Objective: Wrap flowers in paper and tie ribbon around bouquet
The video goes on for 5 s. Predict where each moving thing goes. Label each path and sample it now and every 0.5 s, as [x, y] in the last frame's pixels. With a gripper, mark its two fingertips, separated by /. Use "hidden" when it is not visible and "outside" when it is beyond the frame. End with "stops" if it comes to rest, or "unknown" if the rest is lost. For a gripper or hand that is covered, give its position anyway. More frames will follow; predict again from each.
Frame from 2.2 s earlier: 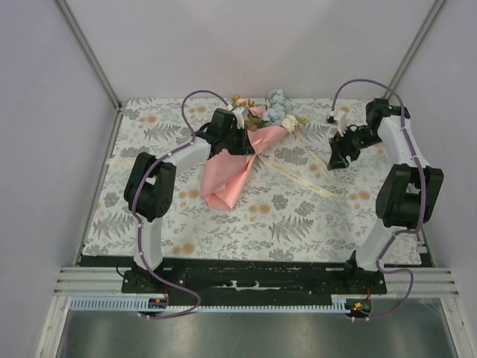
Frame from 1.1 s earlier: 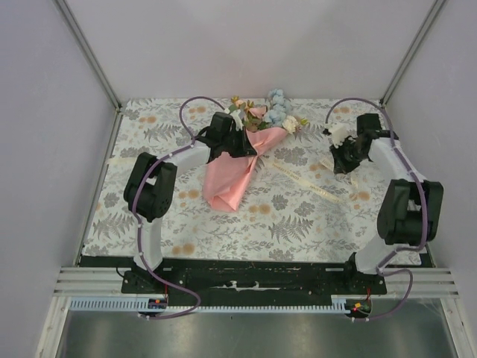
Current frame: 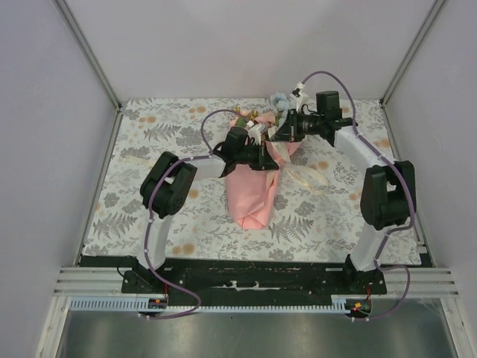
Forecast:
cream printed ribbon: [282, 168] [282, 170] [277, 171] [276, 174] [260, 173] [244, 171] [266, 174] [277, 180] stops
robot's left gripper: [279, 168]/[279, 168] [263, 167]/[273, 171] [143, 152]/[162, 149] [136, 163]/[156, 158] [146, 164]/[149, 164] [124, 158]/[124, 158] [233, 122]/[233, 122] [290, 178]/[290, 178] [268, 153]/[270, 168] [240, 174]/[243, 188] [240, 182]/[240, 182]
robot's right gripper: [272, 139]/[272, 139] [275, 153]/[275, 153] [274, 159]/[274, 159] [269, 166]/[269, 166] [272, 167]/[272, 167] [272, 168]/[272, 168] [271, 168]/[271, 168] [272, 167]/[272, 167] [272, 165]/[272, 165] [270, 162]/[270, 162] [269, 161]/[269, 161]

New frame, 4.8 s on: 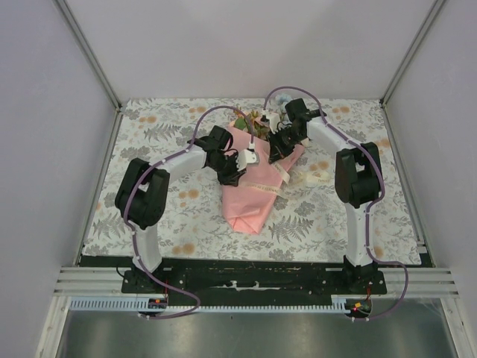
robot's left gripper: [238, 182]/[238, 185] [251, 173]/[251, 173] [229, 165]/[230, 174] [223, 177]/[222, 184] [222, 174]/[222, 174] [232, 158]/[232, 158] [249, 172]/[249, 172] [255, 172]/[255, 172] [254, 167]/[254, 167] [256, 163]/[256, 163] [254, 176]/[254, 176]
robot's right gripper: [270, 162]/[270, 162] [269, 161]/[269, 161] [269, 161]/[269, 161] [270, 162]/[270, 162] [269, 163]/[269, 163] [267, 165]/[267, 165] [271, 156]/[271, 156] [267, 163]/[267, 163] [261, 183]/[261, 183] [262, 178]/[262, 178] [257, 172]/[257, 172]

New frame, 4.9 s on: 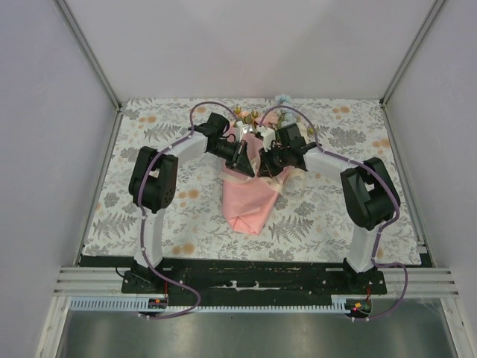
robot's left gripper: [254, 176]/[254, 176] [247, 180]/[250, 180] [232, 162]/[239, 168] [238, 150]/[245, 151] [254, 152]/[260, 151] [253, 156]/[259, 154] [257, 154]/[257, 154] stops
robot's right gripper: [259, 175]/[259, 175] [254, 174]/[254, 174] [254, 171]/[254, 171] [253, 170]/[253, 170] [253, 170]/[253, 170] [254, 171]/[254, 171] [253, 170]/[253, 170] [259, 166]/[264, 164] [255, 164]/[260, 165] [255, 162]/[256, 162] [260, 167]/[260, 167]

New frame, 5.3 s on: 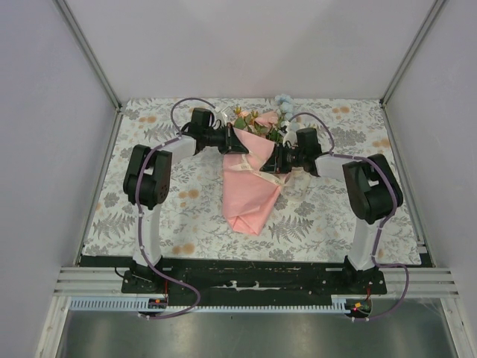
cream printed ribbon: [266, 175] [266, 173] [266, 173] [266, 173] [264, 175] [265, 171] [254, 167] [260, 170] [265, 173] stops
robot's left gripper: [249, 152]/[249, 152] [249, 153]/[249, 153] [249, 154]/[249, 154] [248, 157]/[248, 157] [234, 154]/[234, 154] [186, 148]/[186, 148] [155, 146]/[155, 146] [150, 152]/[150, 152] [184, 156]/[184, 156] [161, 141]/[175, 154] [191, 146]/[201, 163]
robot's right gripper: [261, 170]/[263, 171] [290, 158]/[298, 154] [301, 189]/[308, 189] [305, 188]/[305, 188] [363, 174]/[363, 174] [396, 187]/[396, 187] [423, 197]/[423, 197] [431, 194]/[431, 194] [371, 164]/[371, 164] [369, 169]/[386, 149] [308, 204]/[309, 180]

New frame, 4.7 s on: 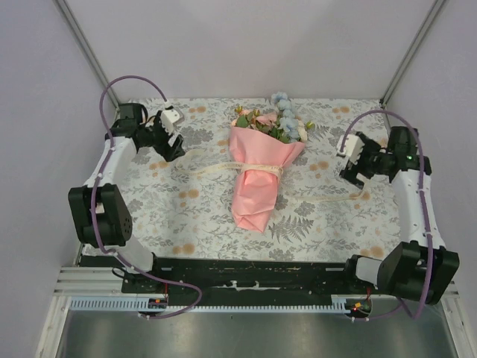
robot's left gripper: [173, 137]/[185, 153] [199, 152]/[205, 170] [206, 169]/[208, 178] [194, 166]/[194, 166] [209, 161]/[215, 175] [231, 163]/[233, 172] [213, 169]/[213, 169] [183, 164]/[183, 164] [190, 162]/[190, 162] [196, 162]/[196, 162] [195, 163]/[195, 163]
robot's right gripper: [343, 176]/[353, 151] [295, 211]/[294, 189] [293, 191]/[293, 191] [301, 186]/[301, 186] [299, 188]/[299, 188] [299, 186]/[299, 186] [307, 188]/[307, 188] [348, 192]/[348, 192] [343, 191]/[343, 191] [341, 182]/[341, 182] [334, 169]/[334, 169]

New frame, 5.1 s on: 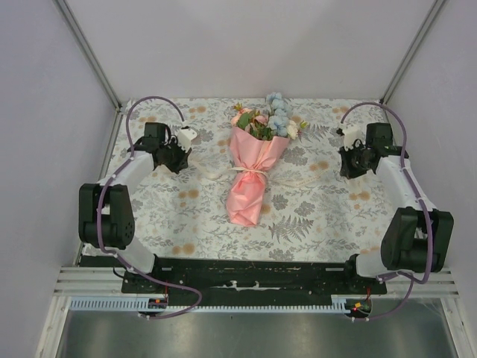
robot's left gripper: [188, 166]/[188, 166] [185, 170]/[189, 183] [190, 173]/[191, 182] [197, 174]/[197, 185] [201, 172]/[201, 179] [200, 175]/[200, 175] [210, 169]/[210, 169] [225, 161]/[225, 161] [230, 163]/[230, 163] [233, 164]/[233, 164] [232, 158]/[233, 165]
robot's right gripper: [341, 173]/[341, 173] [335, 199]/[351, 187] [329, 192]/[343, 180] [329, 193]/[343, 182] [329, 196]/[342, 185] [328, 196]/[342, 186] [318, 184]/[330, 174] [261, 167]/[266, 152] [238, 170]/[241, 157] [235, 165]/[236, 162] [236, 163]/[236, 163]

